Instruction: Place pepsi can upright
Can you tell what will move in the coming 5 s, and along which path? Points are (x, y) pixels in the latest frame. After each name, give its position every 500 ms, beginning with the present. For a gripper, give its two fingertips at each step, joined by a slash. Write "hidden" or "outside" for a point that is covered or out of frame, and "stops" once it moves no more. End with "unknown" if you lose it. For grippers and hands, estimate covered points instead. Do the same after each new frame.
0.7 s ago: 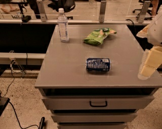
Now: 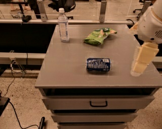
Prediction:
blue pepsi can: (98, 65) (98, 65) (98, 65) (98, 65) (98, 65) (101, 61) (104, 57) (106, 52) (104, 45) (103, 43) (101, 44)
robot gripper: (135, 75)/(129, 32) (114, 73)/(108, 33) (103, 74)/(98, 38) (96, 75)/(94, 45) (90, 76)/(91, 52) (92, 70)/(93, 50) (95, 65)/(96, 47) (96, 57)/(97, 42) (95, 49)/(96, 35) (93, 47)/(95, 32) (93, 46)/(96, 32)

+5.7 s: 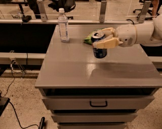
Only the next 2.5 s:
blue pepsi can: (99, 44) (100, 50) (101, 54) (101, 57) stops
robot gripper: (94, 45)/(97, 32) (96, 50)/(98, 38) (97, 55)/(98, 43) (98, 58)/(97, 46) (103, 65)/(98, 45) (112, 67)/(107, 41)

